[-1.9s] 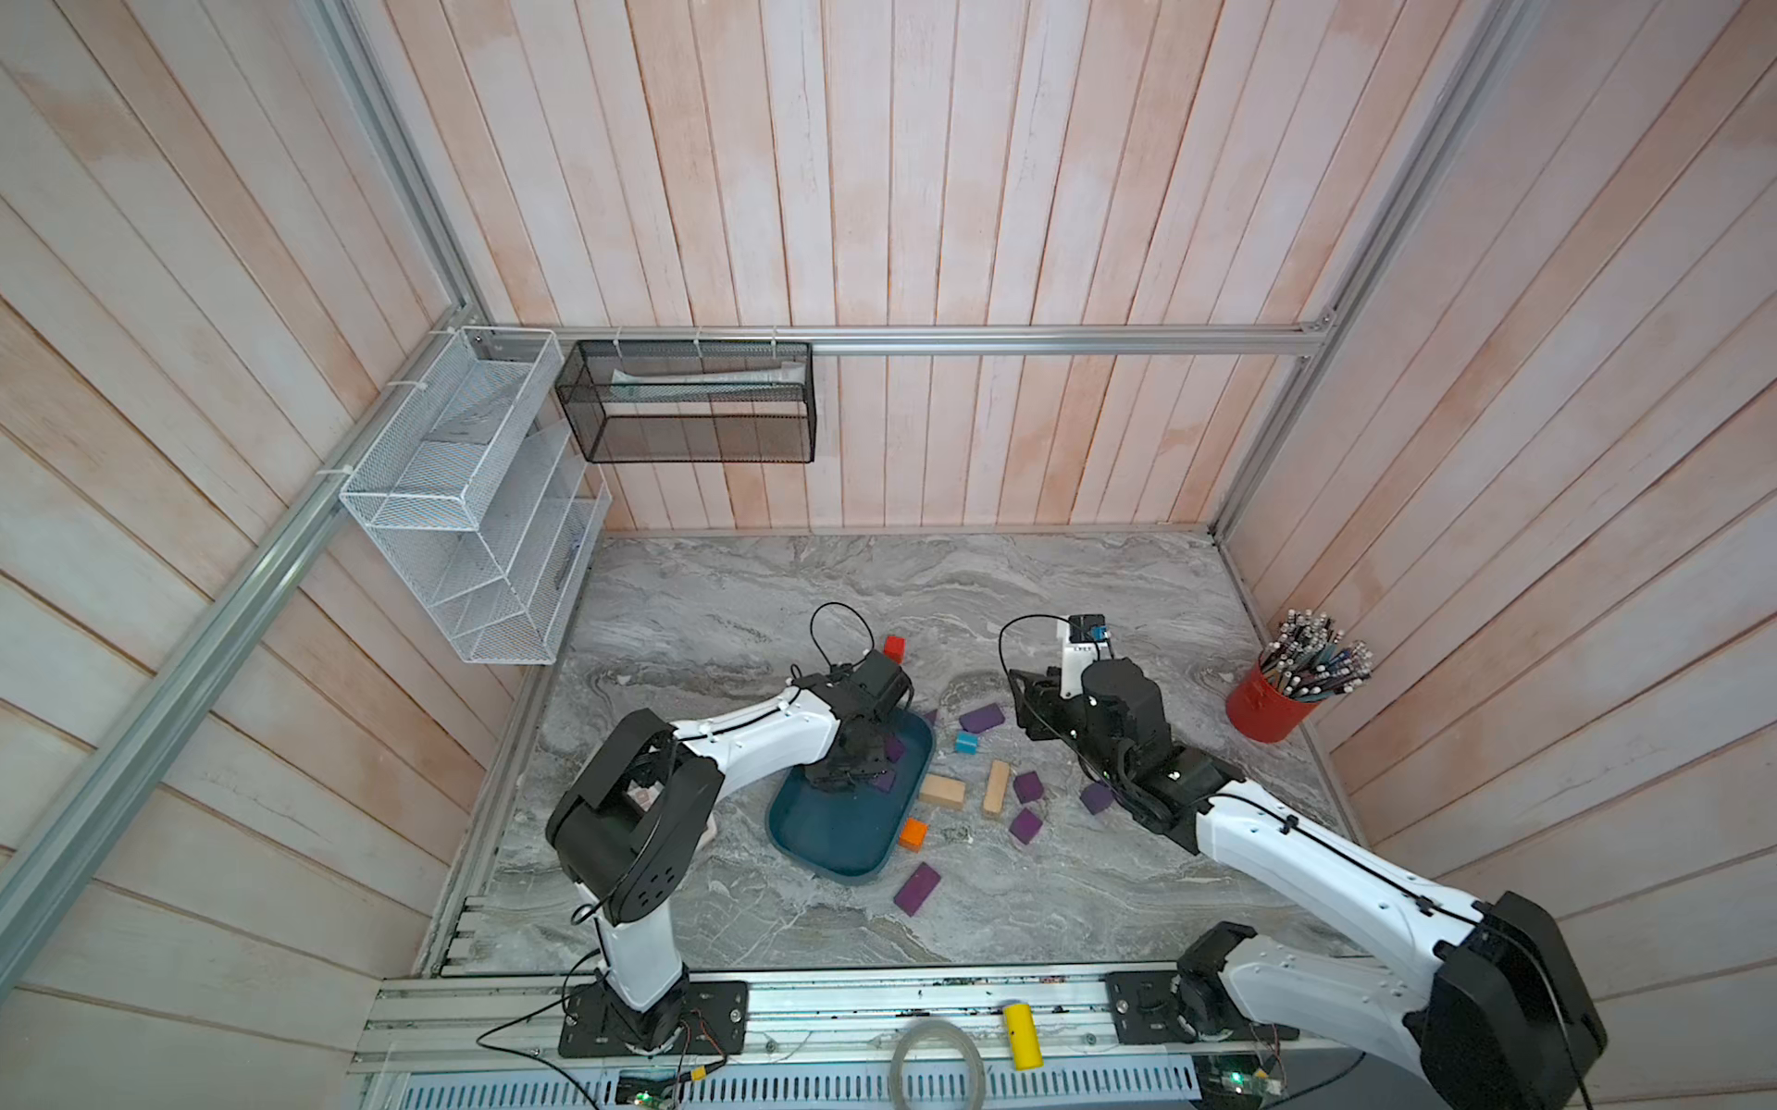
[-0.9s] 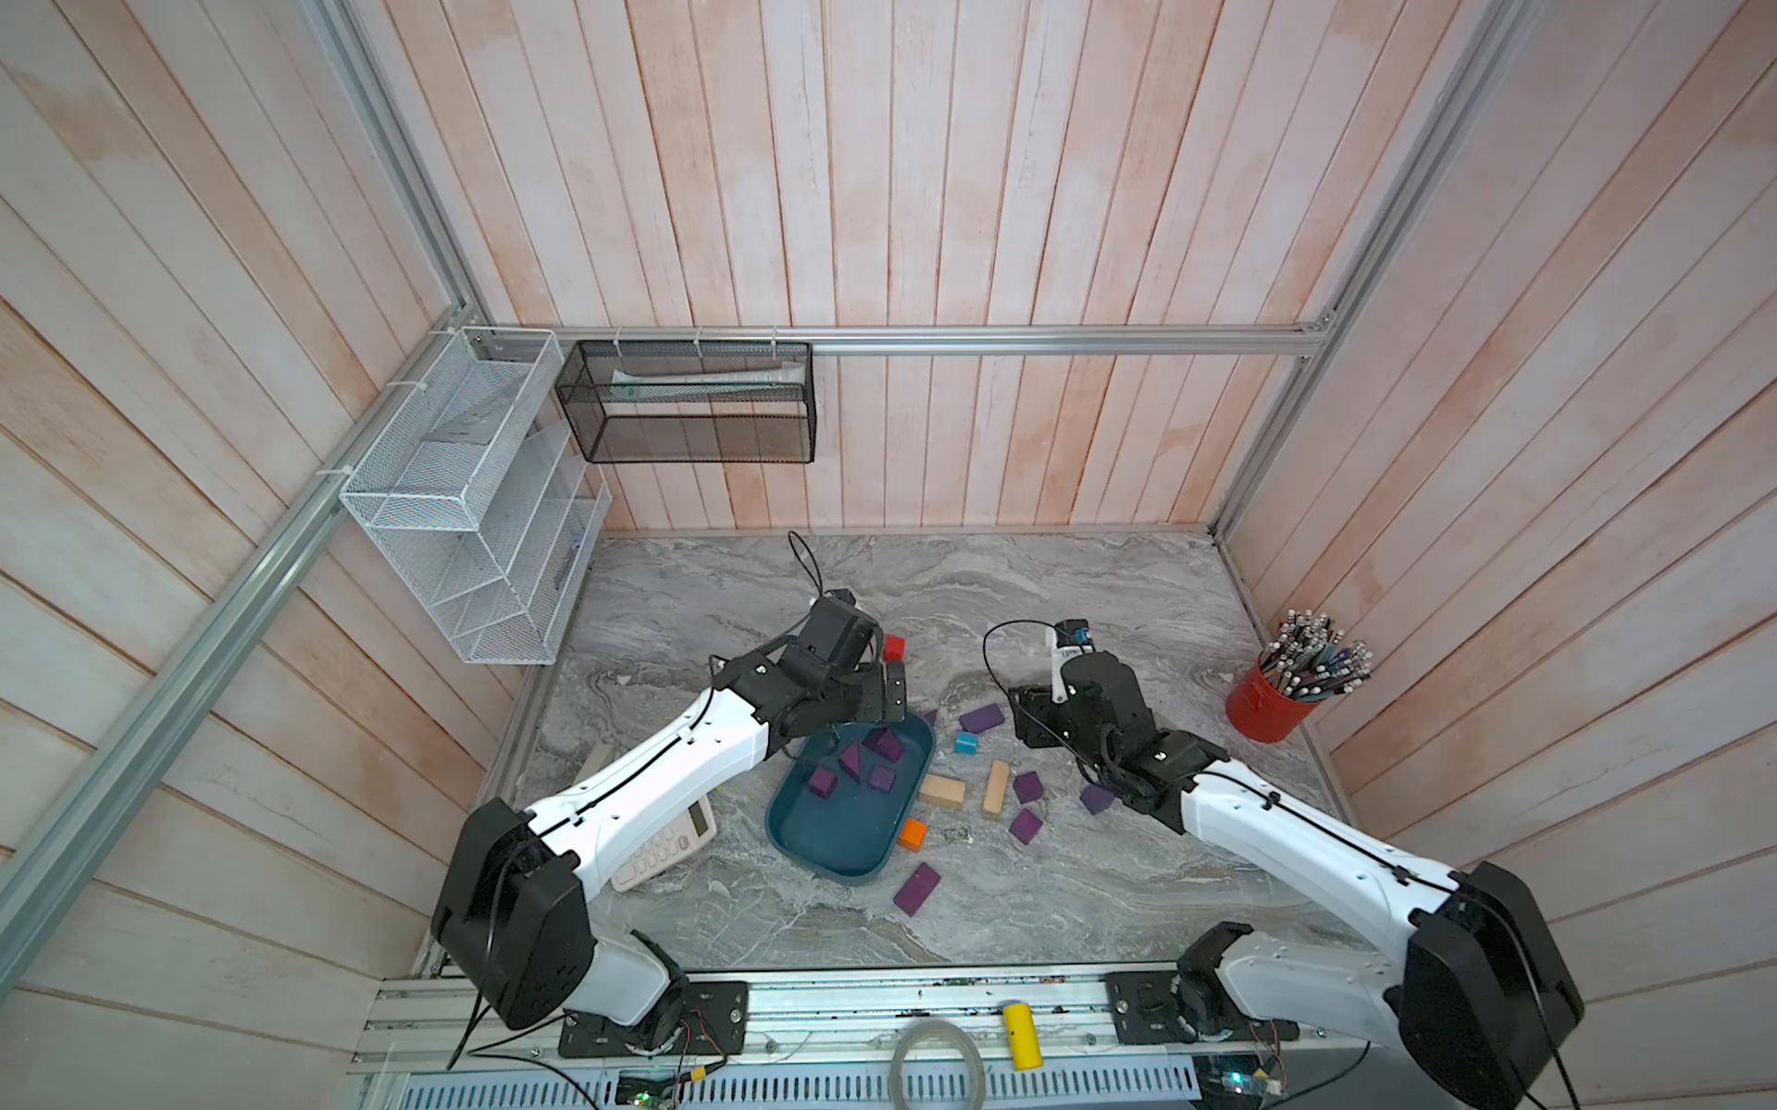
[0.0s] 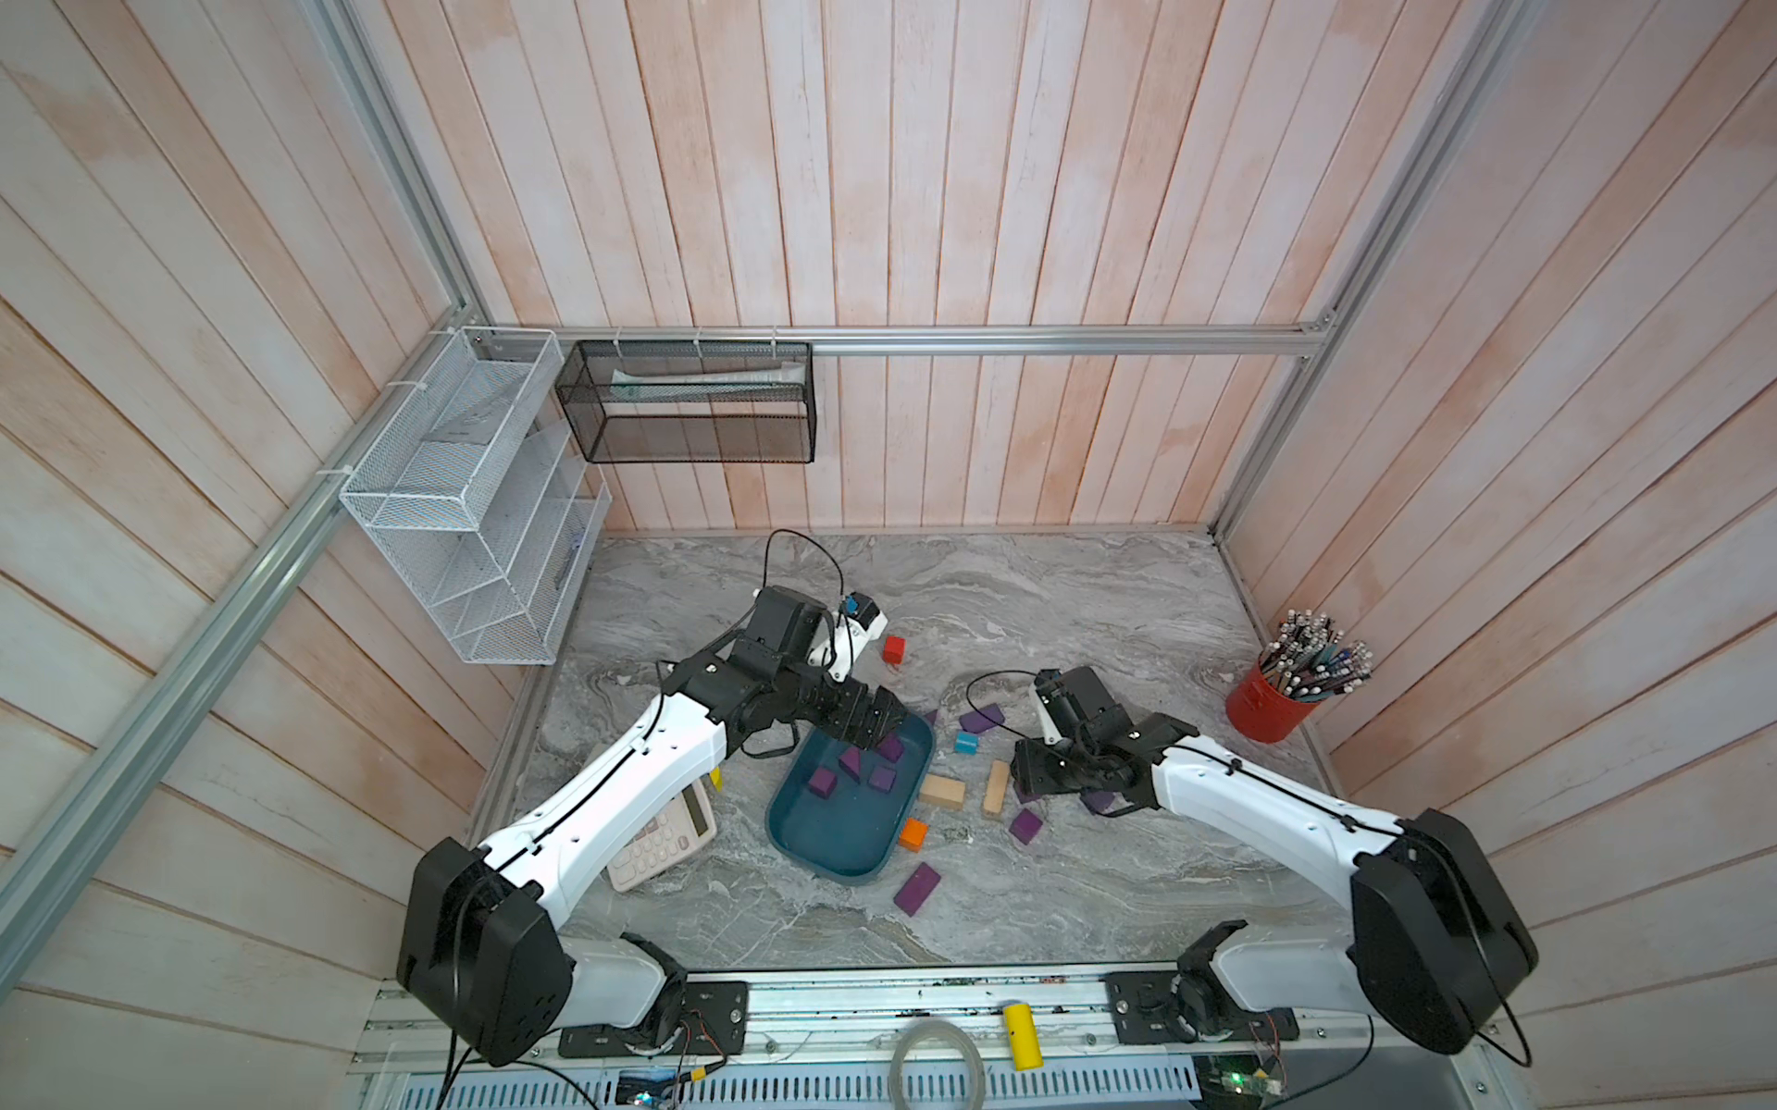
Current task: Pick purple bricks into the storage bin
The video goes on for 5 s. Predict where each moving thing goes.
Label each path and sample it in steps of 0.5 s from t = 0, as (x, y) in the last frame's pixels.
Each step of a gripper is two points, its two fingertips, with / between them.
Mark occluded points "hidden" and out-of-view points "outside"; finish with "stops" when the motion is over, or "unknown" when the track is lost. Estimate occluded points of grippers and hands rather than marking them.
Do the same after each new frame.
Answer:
purple cube brick: (1027, 785) hidden hidden hidden hidden hidden hidden hidden hidden hidden (850, 808)
robot's left gripper: (851, 684)/(906, 716) (860, 685)/(909, 722) (857, 683)/(908, 721) (812, 658)/(869, 684) (750, 646)/(815, 655) (691, 647)/(758, 639) stops
robot's right gripper: (1014, 771)/(1049, 768) (1016, 794)/(1048, 791) (1021, 786)/(1040, 783) (1007, 745)/(1027, 741) (946, 721)/(965, 714) (871, 759)/(888, 746) (852, 792)/(867, 778) (846, 816)/(861, 802) (838, 825)/(862, 799) (830, 801)/(869, 760) (875, 772)/(920, 734)

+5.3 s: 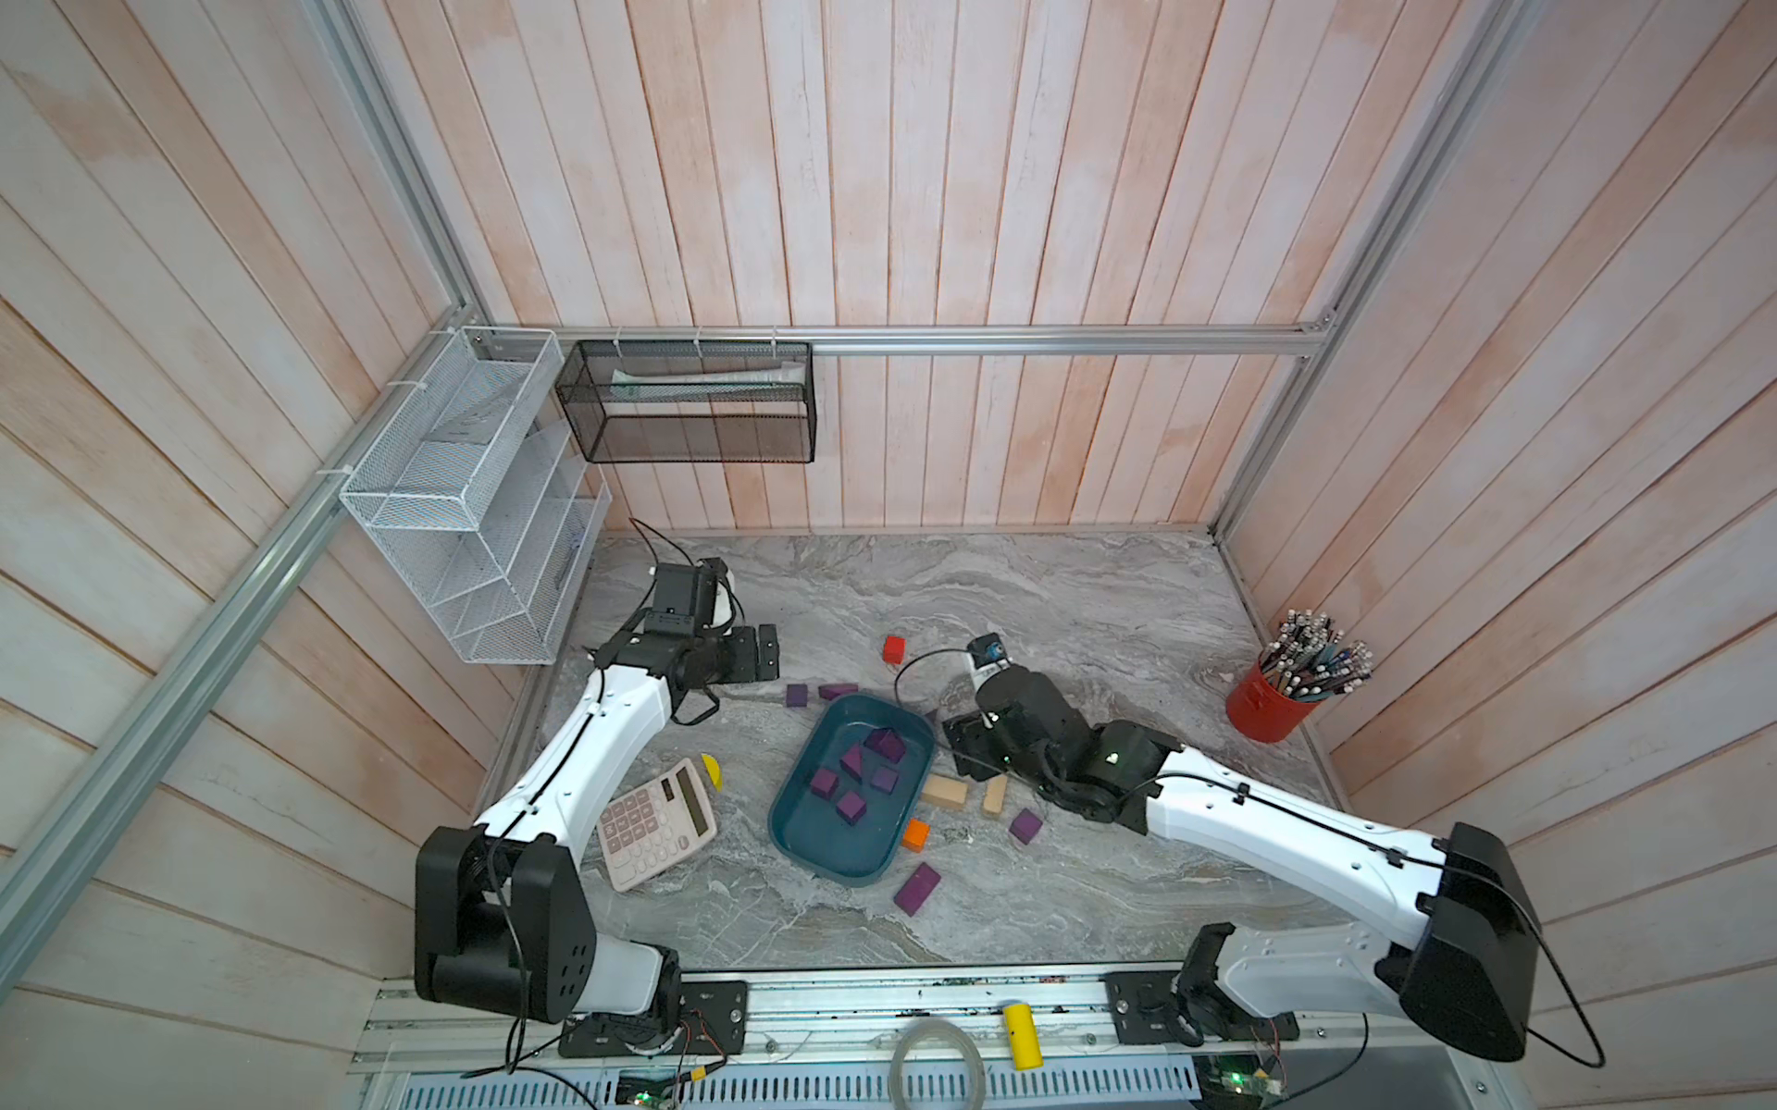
robot's left gripper: (710, 655)/(776, 651) (744, 659)/(810, 664) (778, 667)/(844, 679) (786, 674)/(852, 691) (791, 680)/(856, 698) (789, 680)/(853, 698) (788, 680)/(853, 698) (788, 681)/(853, 699) (757, 673)/(823, 685) (705, 666)/(773, 667) (703, 666)/(771, 667)
robot's right gripper: (947, 725)/(995, 708) (1051, 717)/(1098, 729) (1085, 752)/(1127, 778) (1087, 765)/(1120, 800) (1091, 768)/(1121, 805) (1089, 783)/(1117, 816) (1094, 794)/(1110, 812) (1096, 777)/(1112, 793) (1055, 730)/(1074, 743) (979, 702)/(1000, 710) (898, 713)/(919, 713)

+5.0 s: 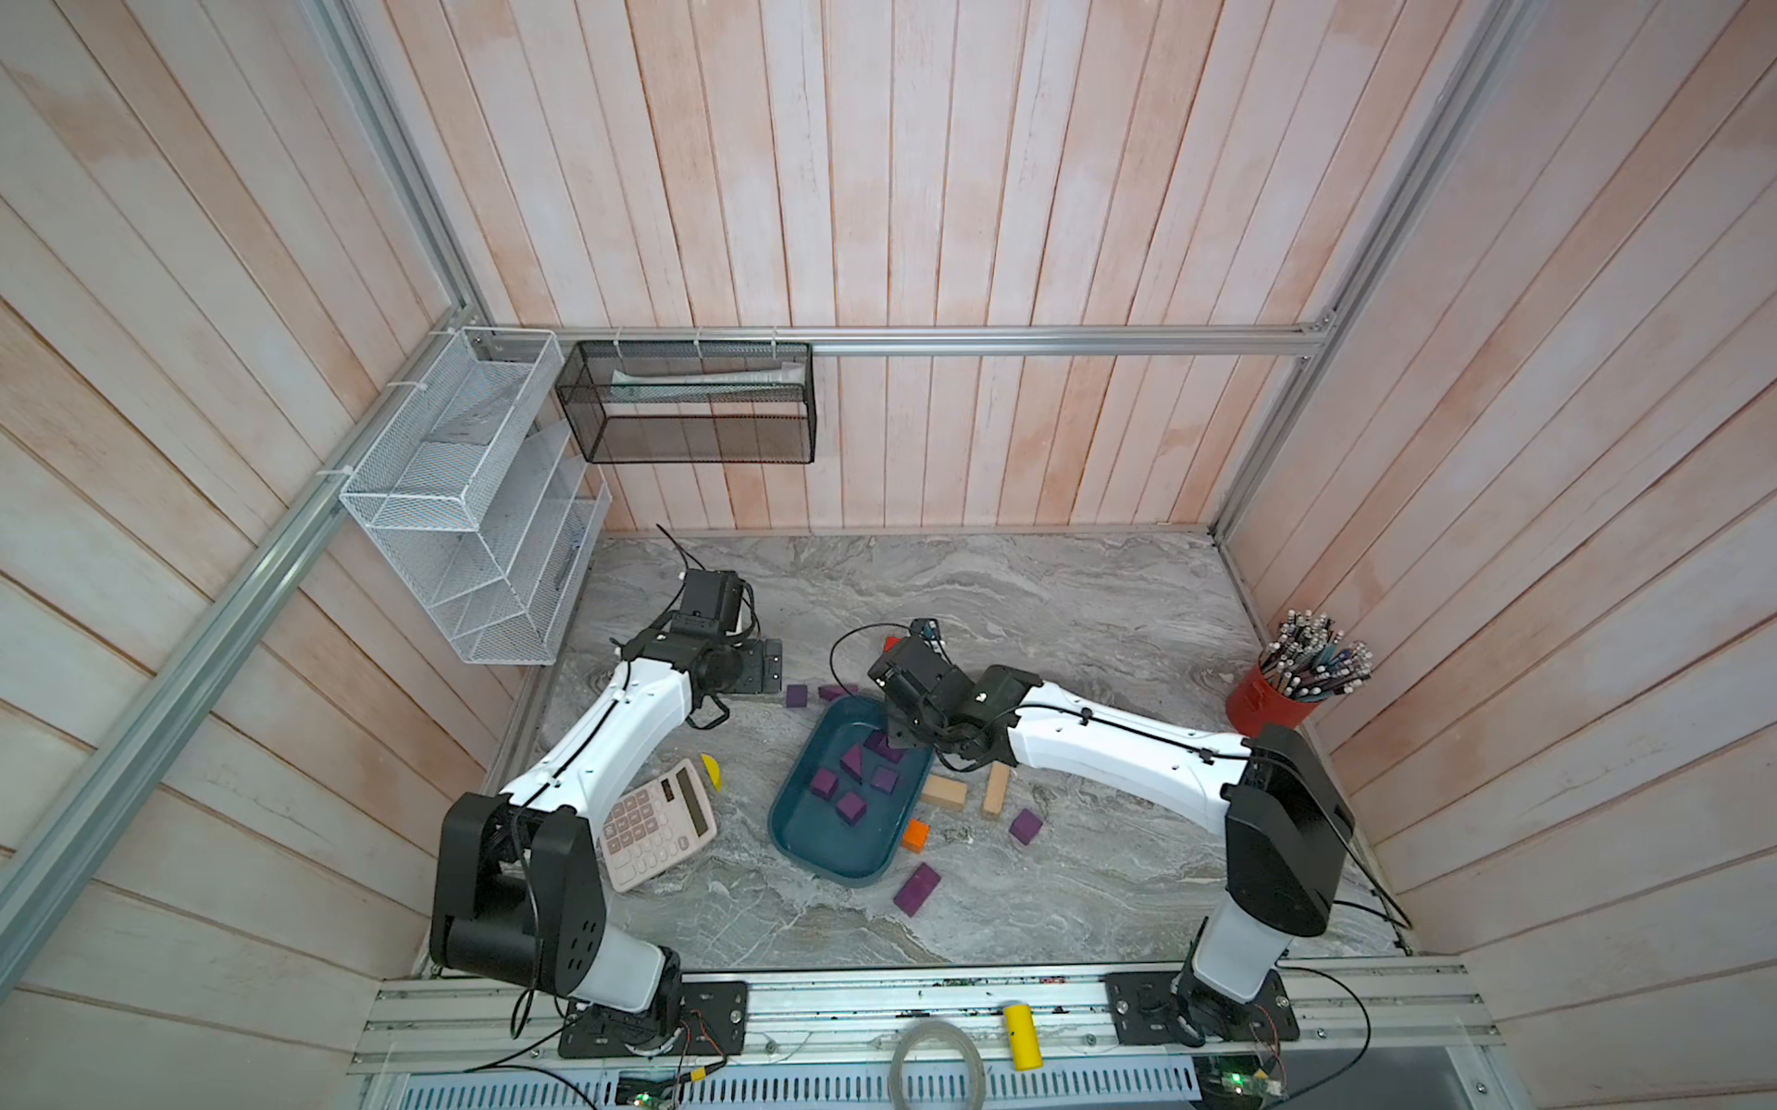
robot's left gripper: (703, 666)/(771, 667) (704, 666)/(773, 667) (707, 667)/(775, 667) (709, 667)/(777, 668) (710, 667)/(778, 668) (710, 667)/(778, 668) (710, 667)/(778, 668) (712, 670)/(779, 670) (747, 684)/(807, 687) stops
robot's right gripper: (898, 713)/(919, 712) (870, 729)/(889, 725) (858, 724)/(878, 719) (853, 718)/(872, 713) (852, 725)/(872, 719) (847, 726)/(874, 719) (848, 706)/(886, 697) (917, 709)/(957, 702) (980, 717)/(1020, 716) stops

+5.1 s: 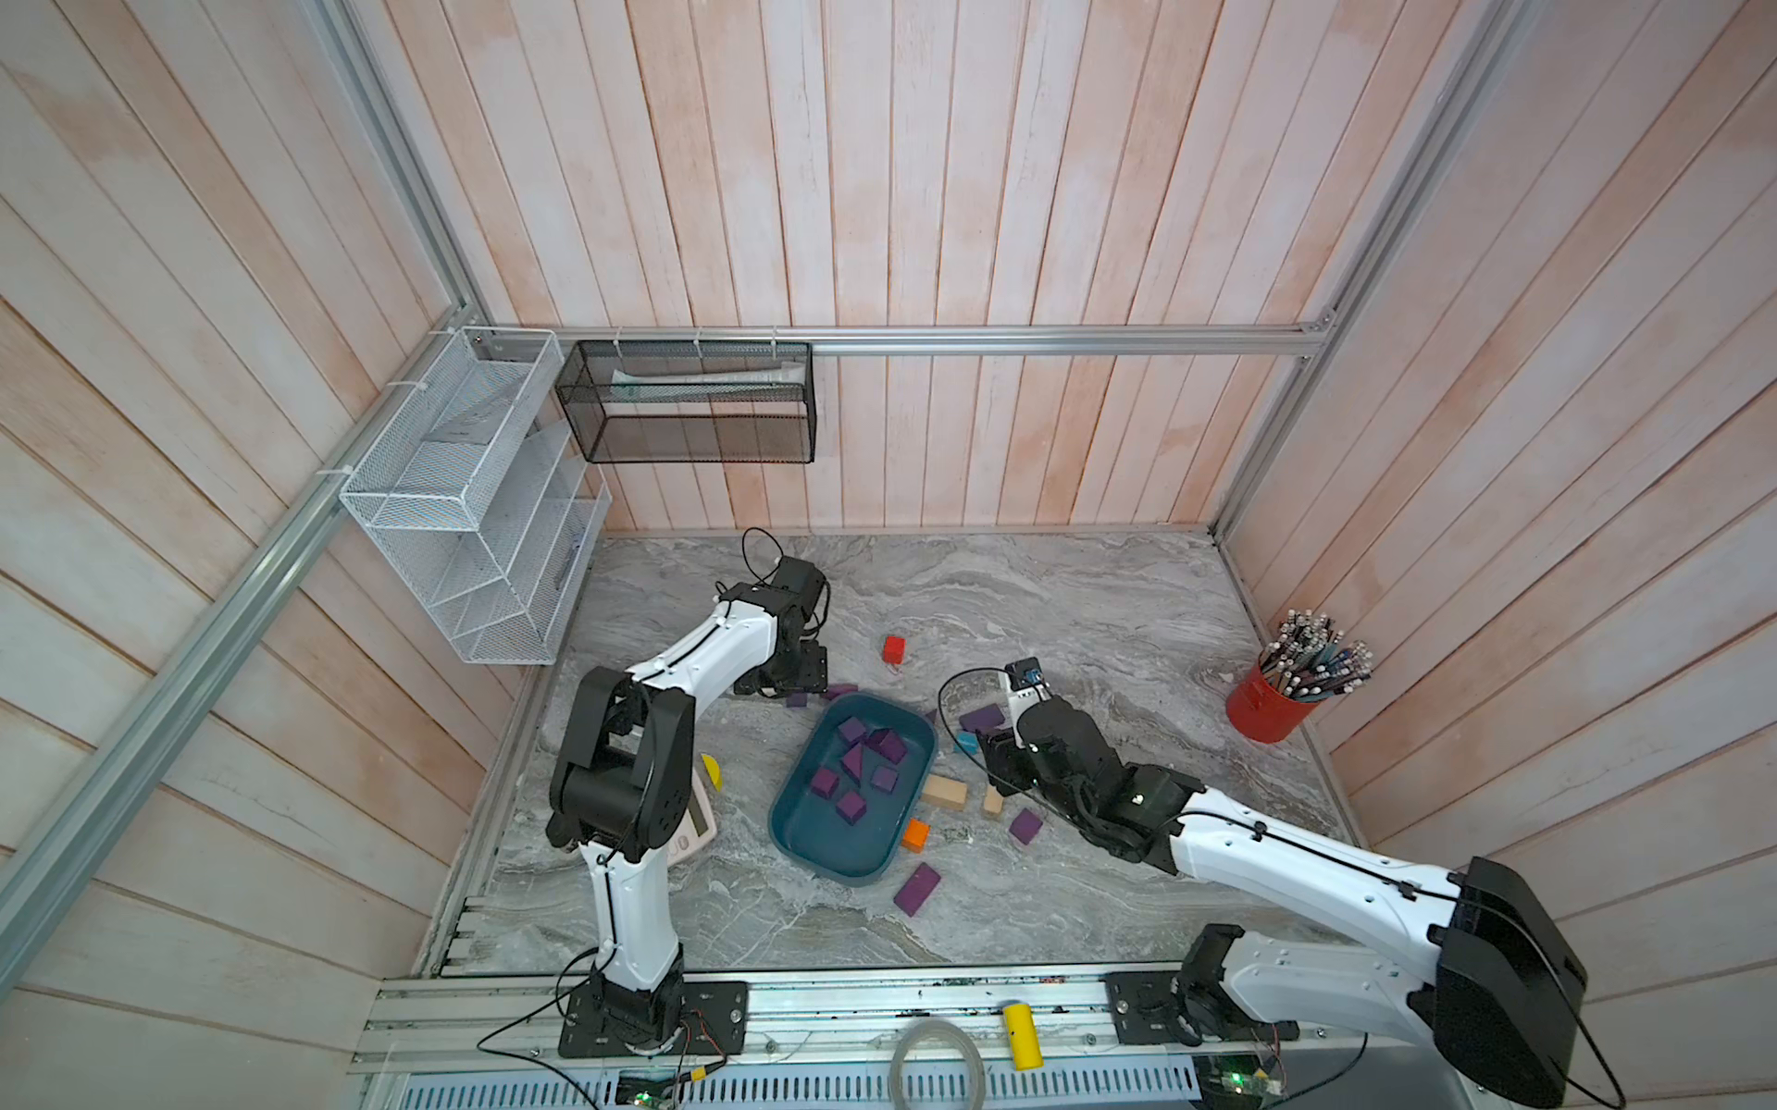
robot's left gripper: (759, 686)/(812, 685) (770, 695)/(818, 695) (772, 696)/(816, 695) (781, 700)/(815, 700) (792, 693)/(809, 692) (781, 670)/(798, 669) (780, 663)/(798, 662) (798, 709)/(817, 709) (825, 784)/(845, 786) (852, 811)/(871, 814) (868, 834)/(887, 838)

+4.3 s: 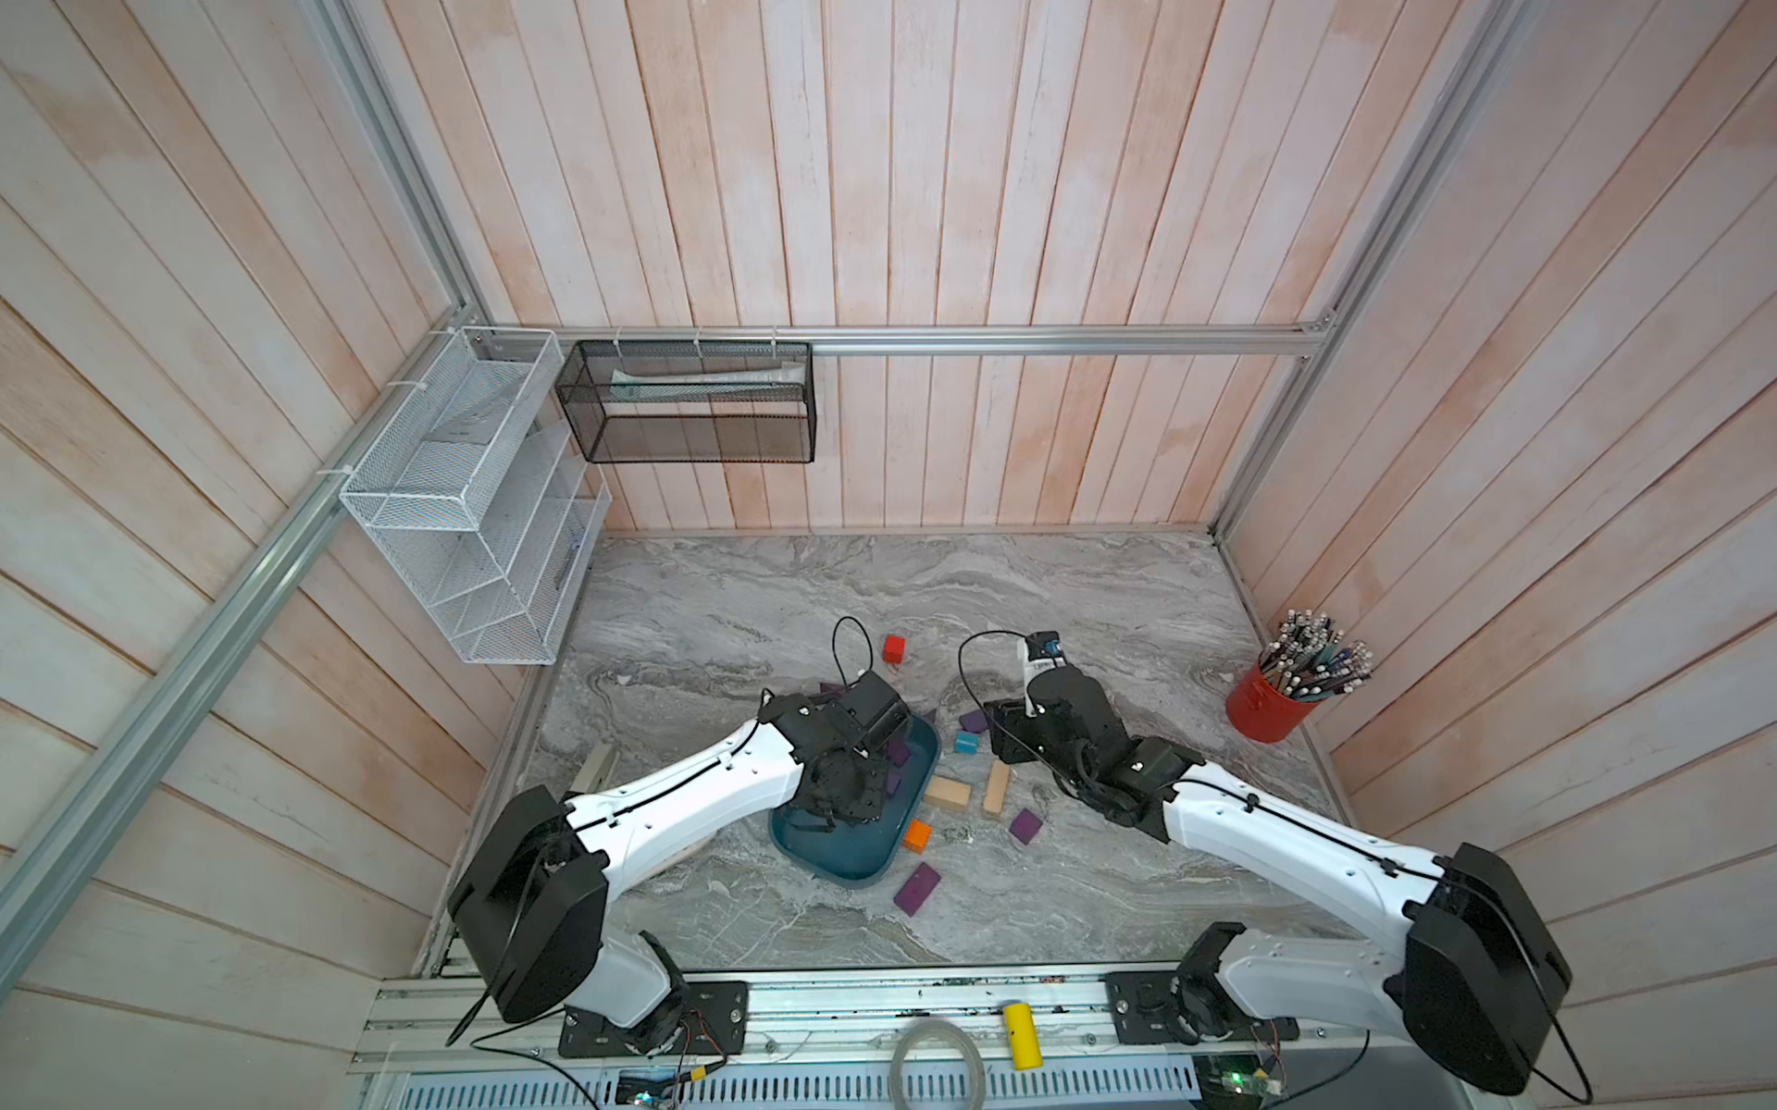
robot's left gripper: (846, 802)/(865, 806) (868, 826)/(886, 830) (862, 842)/(881, 847) (839, 815)/(895, 828) (842, 769)/(910, 787) (836, 712)/(903, 743) (830, 709)/(893, 747) stops
robot's right gripper: (986, 707)/(1022, 703) (989, 705)/(1025, 702) (990, 706)/(1026, 704) (990, 711)/(1027, 708) (1001, 716)/(1039, 715) (1009, 760)/(1046, 765) (1034, 796)/(1065, 819) (1036, 809)/(1064, 837) (1025, 809)/(1056, 838) (1014, 814)/(1043, 840) (1017, 819)/(1033, 834)

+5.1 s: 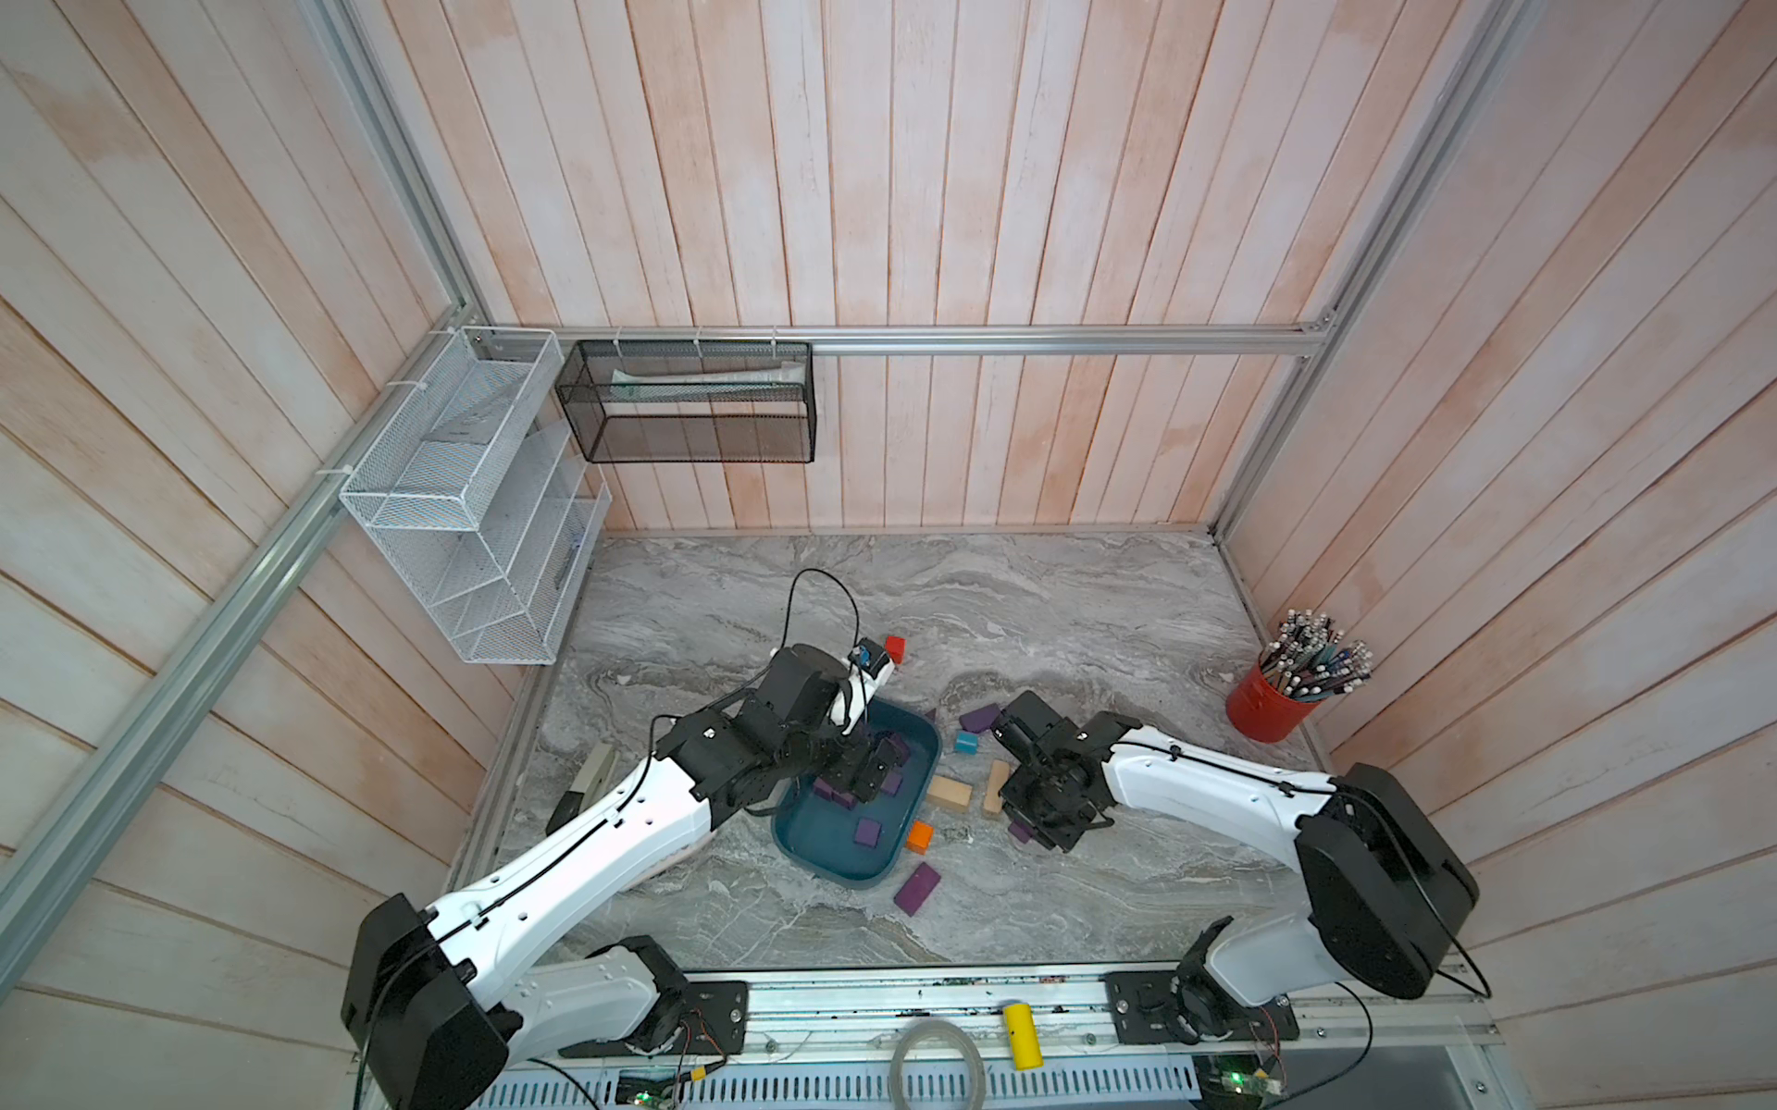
robot's left gripper: (839, 711)/(899, 756) (818, 700)/(880, 737) (775, 686)/(842, 711) (745, 684)/(814, 699) (691, 694)/(761, 692) stops
robot's right gripper: (1017, 819)/(1033, 833) (1020, 807)/(1037, 821) (1010, 749)/(1029, 761) (950, 714)/(971, 720) (895, 731)/(915, 731) (876, 754)/(896, 750) (871, 759)/(890, 754) (867, 763)/(885, 757) (863, 766)/(882, 760) (857, 764)/(875, 758) (849, 762)/(870, 755)

